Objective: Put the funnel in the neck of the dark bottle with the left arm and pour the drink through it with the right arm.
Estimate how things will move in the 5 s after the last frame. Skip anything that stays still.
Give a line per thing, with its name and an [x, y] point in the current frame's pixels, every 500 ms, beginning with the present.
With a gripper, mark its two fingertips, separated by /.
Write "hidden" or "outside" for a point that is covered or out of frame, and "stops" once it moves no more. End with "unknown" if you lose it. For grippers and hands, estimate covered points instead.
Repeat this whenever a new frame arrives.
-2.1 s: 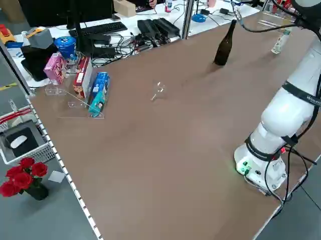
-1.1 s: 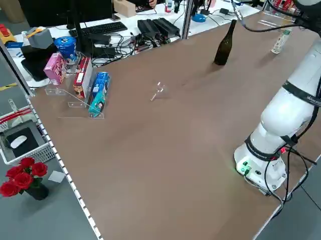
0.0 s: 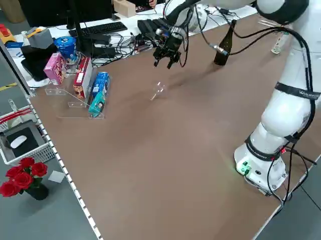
clear funnel: [159, 91] [159, 91] [159, 91] [173, 68] [192, 39] [211, 14] [231, 5] [235, 5] [236, 9] [237, 11] [237, 11]
clear plastic drink bottle: [281, 41] [281, 41] [281, 41] [281, 41] [281, 41] [281, 41] [281, 41] [281, 41] [281, 41] [281, 39] [282, 30]
left gripper: [155, 66]/[169, 68] [151, 78]/[163, 80] [153, 83]/[158, 84] [167, 62]/[170, 63] [184, 35]/[186, 36] [197, 14]/[200, 14] outside outside outside [231, 12]/[234, 12] [231, 12]/[233, 12]
right gripper: outside outside outside outside outside [277, 38]/[289, 44] [276, 39]/[288, 45] [276, 39]/[287, 44] [277, 39]/[287, 43] [277, 37]/[286, 41] [278, 28]/[287, 33]

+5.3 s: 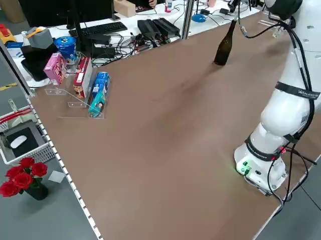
clear plastic drink bottle: [282, 25] [285, 19] [285, 19] [285, 19] [284, 20] hidden hidden hidden hidden hidden hidden
left gripper: [230, 12]/[233, 13] [229, 13]/[232, 13] [223, 16]/[230, 15] [217, 20]/[227, 16] [213, 23]/[226, 17] outside outside outside outside outside outside
right gripper: [278, 23]/[287, 28] [281, 17]/[290, 20] [281, 17]/[290, 21] [281, 17]/[290, 21] [280, 17]/[289, 22] outside outside outside outside outside outside

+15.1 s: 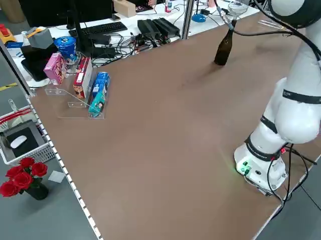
clear plastic drink bottle: hidden [284, 28] [283, 31] [283, 36] [282, 40] stops
right gripper: outside [280, 26]/[288, 31] [279, 29]/[288, 34] [279, 34]/[287, 38] [278, 38]/[286, 43] [277, 40]/[286, 45] [275, 41]/[287, 46] [278, 39]/[290, 45] [282, 37]/[294, 43] [285, 36]/[296, 42] outside

